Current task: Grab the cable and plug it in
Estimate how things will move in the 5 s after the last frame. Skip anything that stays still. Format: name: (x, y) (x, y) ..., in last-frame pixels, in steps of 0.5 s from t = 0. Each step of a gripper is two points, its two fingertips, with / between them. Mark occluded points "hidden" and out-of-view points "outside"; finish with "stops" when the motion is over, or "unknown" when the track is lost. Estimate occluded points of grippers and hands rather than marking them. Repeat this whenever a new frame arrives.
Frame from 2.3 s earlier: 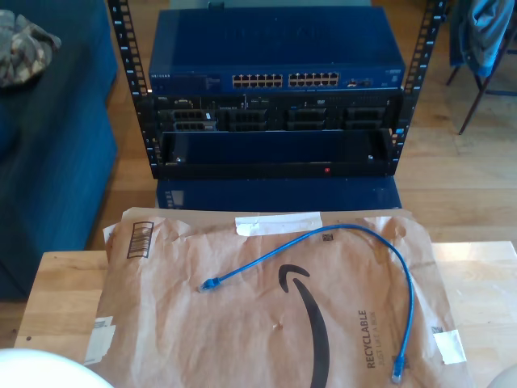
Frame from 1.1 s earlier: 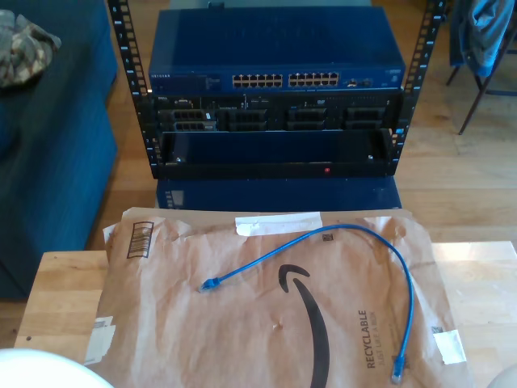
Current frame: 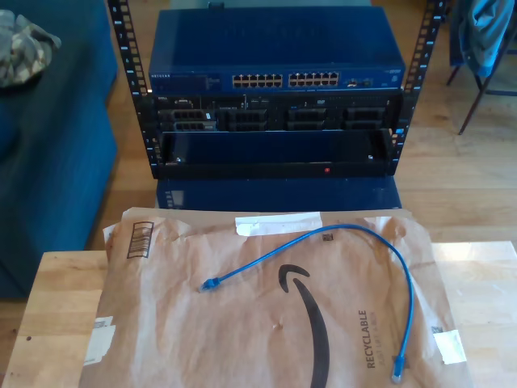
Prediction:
blue ethernet cable: (349, 226) (349, 226) (349, 226) (349, 226) (349, 226) (349, 226) (349, 226) (349, 226) (410, 238) (451, 249) (427, 225)
robot's left gripper: outside outside (35, 372)/(53, 320) (66, 350)/(80, 303) (86, 348)/(98, 303) (88, 348)/(99, 304) (88, 349)/(99, 305) (87, 348)/(99, 305) (128, 310)/(137, 266) (228, 225)/(239, 178) (252, 189)/(264, 139)
robot's right gripper: outside outside (338, 216)/(356, 261) (266, 187)/(277, 233) (230, 247)/(245, 288) (213, 264)/(228, 302) (229, 254)/(240, 292) (232, 268)/(236, 282) (274, 232)/(275, 236) (362, 184)/(361, 188) (366, 104)/(365, 109)

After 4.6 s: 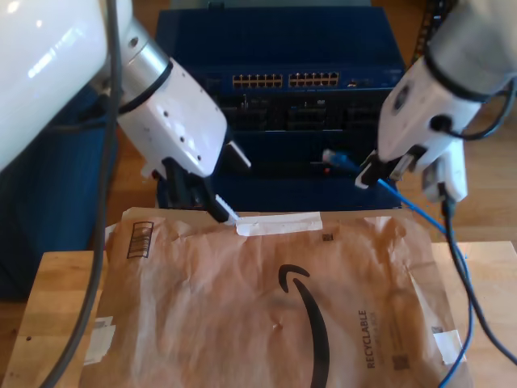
blue ethernet cable: (457, 251) (419, 218) (434, 218) (429, 220) (424, 213) (422, 213) (418, 214) (414, 215) stops
robot's left gripper: (231, 213)/(242, 165) (258, 181)/(269, 129) (290, 105)/(301, 46) (321, 91)/(334, 31) (317, 93)/(332, 40) (318, 92)/(332, 42) (320, 88)/(332, 45) (322, 89)/(332, 54) (312, 72)/(317, 45) (310, 71)/(315, 46) (315, 67)/(320, 41)
robot's right gripper: (367, 176)/(367, 180) (364, 90)/(364, 94) (379, 80)/(379, 85) (378, 93)/(378, 98) (376, 83)/(375, 88) (374, 83)/(373, 88) (370, 85)/(370, 89) (364, 91)/(364, 95) (363, 92)/(362, 97) (360, 98)/(360, 103) (357, 100)/(357, 104)

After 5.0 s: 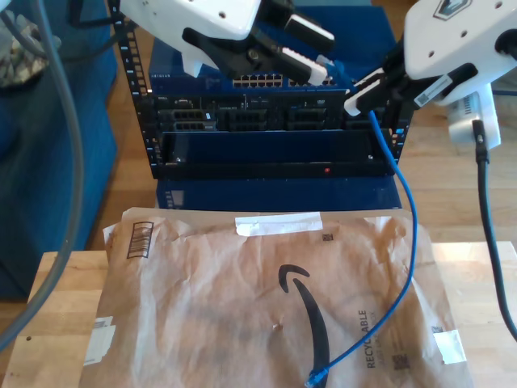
blue ethernet cable: (414, 218) (414, 218) (403, 220) (396, 212) (396, 193) (395, 186) (391, 189) (395, 194) (409, 188) (410, 186) (411, 182)
robot's left gripper: (315, 67)/(320, 41) (314, 72)/(318, 49) (318, 77)/(319, 71) (299, 63)/(299, 57) (279, 46)/(279, 45) (254, 11)/(256, 11) (247, 13)/(250, 14) (238, 1)/(244, 2) (238, 0)/(244, 1) outside outside
robot's right gripper: (357, 100)/(357, 104) (358, 99)/(357, 104) (358, 99)/(357, 104) (355, 71)/(361, 133) outside/(401, 26) outside/(356, 48) outside/(328, 50) outside/(285, 64) outside/(274, 35) outside/(270, 25) outside/(266, 20)

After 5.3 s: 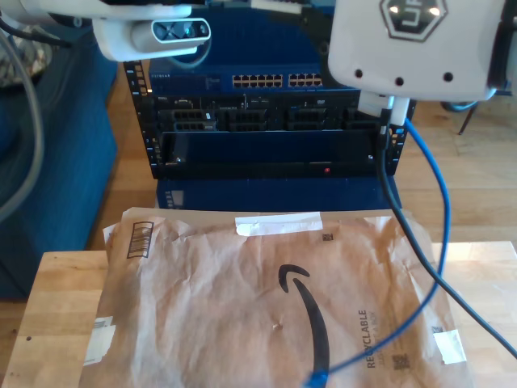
blue ethernet cable: (439, 176) (412, 191) (511, 170) (515, 217) (515, 241) (515, 257) (514, 270) (514, 286) (484, 269) (454, 252) (444, 245)
robot's left gripper: outside outside (65, 146)/(77, 133) outside outside outside outside outside stops
robot's right gripper: outside/(267, 1) (255, 21)/(254, 34) (420, 50)/(417, 58) (435, 134)/(433, 141) (432, 161)/(431, 168) (429, 183)/(428, 189) (429, 189)/(428, 195) (418, 196)/(417, 202) (344, 184)/(344, 191) (327, 140)/(327, 146) (315, 127)/(315, 133)

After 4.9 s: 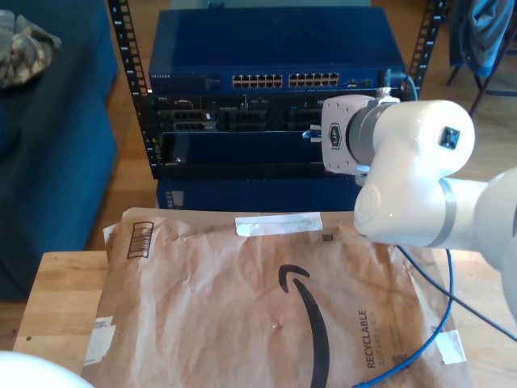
blue ethernet cable: (448, 249) (430, 230) (410, 204) (403, 198) (399, 192) (396, 190) (393, 188) stops
robot's right gripper: (320, 130)/(320, 136) (309, 113)/(309, 119) (310, 63)/(310, 69) (328, 94)/(327, 99) (341, 87)/(340, 91) (330, 90)/(329, 95) (335, 89)/(334, 93) (338, 88)/(337, 93) (337, 88)/(336, 93) stops

